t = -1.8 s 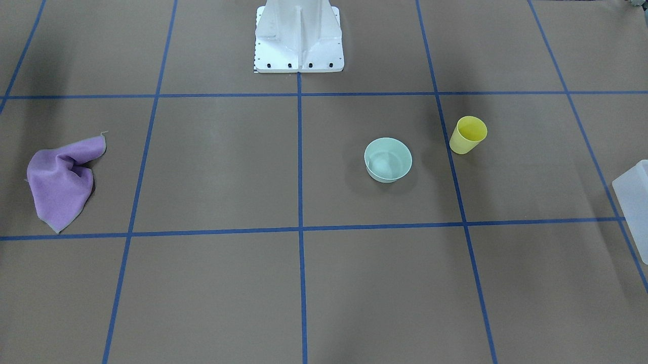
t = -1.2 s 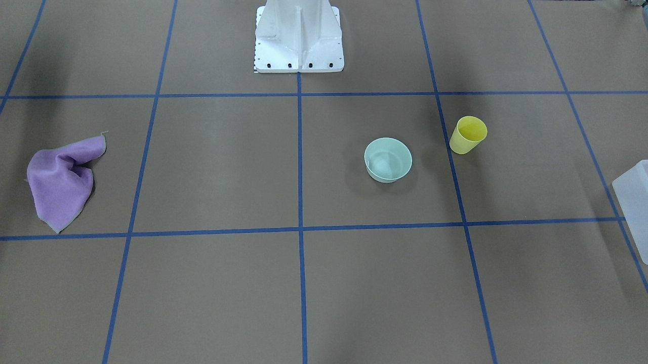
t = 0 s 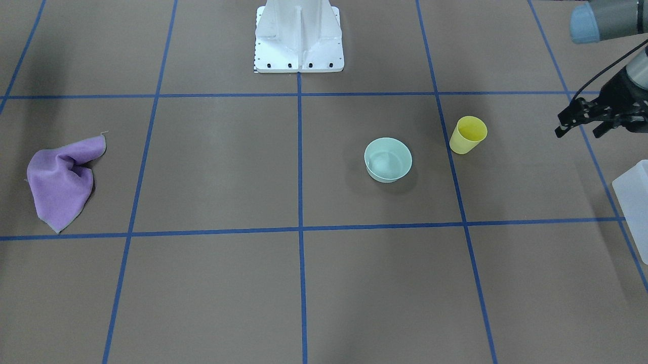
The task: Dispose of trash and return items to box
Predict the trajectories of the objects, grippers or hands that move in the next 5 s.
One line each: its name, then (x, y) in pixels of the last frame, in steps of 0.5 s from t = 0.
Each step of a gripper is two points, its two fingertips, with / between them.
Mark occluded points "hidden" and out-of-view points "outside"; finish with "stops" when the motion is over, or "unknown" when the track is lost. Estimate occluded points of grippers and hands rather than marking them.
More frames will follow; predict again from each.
yellow cup: (468, 134) (468, 134) (468, 134) (468, 134) (508, 137) (544, 139) hidden hidden hidden hidden hidden
robot's left gripper: (594, 137)/(558, 136) (520, 128)/(486, 129) (506, 132)/(475, 133) (496, 137)/(477, 137) (480, 124)/(480, 124) (573, 136)/(572, 136) outside outside outside outside outside
robot's right gripper: outside outside outside outside outside (19, 152)/outside (66, 166)/(28, 170) (71, 170)/(44, 172) (51, 163)/(50, 163) (6, 139)/(6, 139) (12, 142)/(7, 143)

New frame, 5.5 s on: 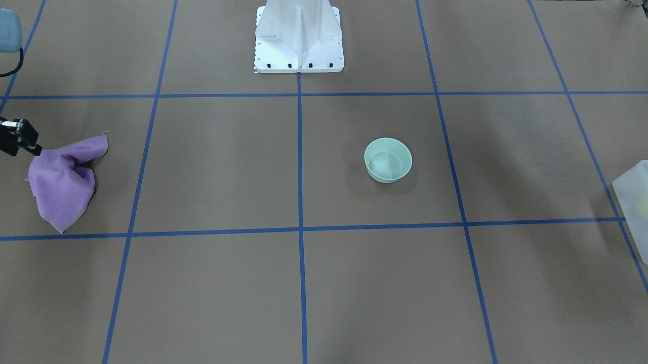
pale green bowl: (388, 160) (388, 160) (388, 160) (388, 160) (388, 160) (387, 160) (401, 163) (480, 172) (620, 186) hidden hidden
robot's left gripper: outside outside (596, 165)/(563, 171) (476, 147)/(444, 154) (429, 147)/(398, 153) (414, 152)/(390, 157) (404, 157)/(403, 157) (502, 171)/(501, 171) outside outside outside
robot's right gripper: (46, 151)/(16, 151) (72, 164)/(35, 166) (75, 164)/(56, 165) (44, 163)/(43, 163) outside outside outside outside outside outside outside

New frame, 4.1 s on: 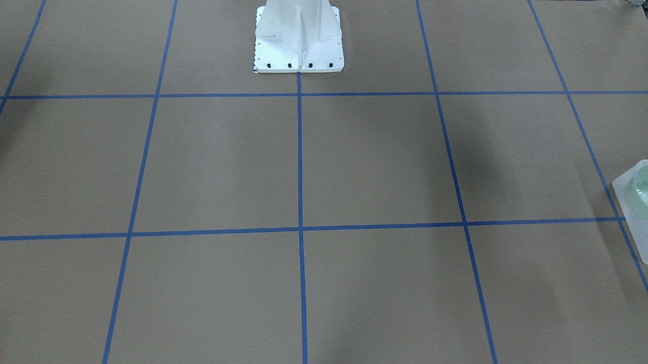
robot's left gripper: outside outside outside outside outside outside outside outside/(639, 149) (630, 131)/(598, 128) outside/(607, 123) outside/(610, 121)

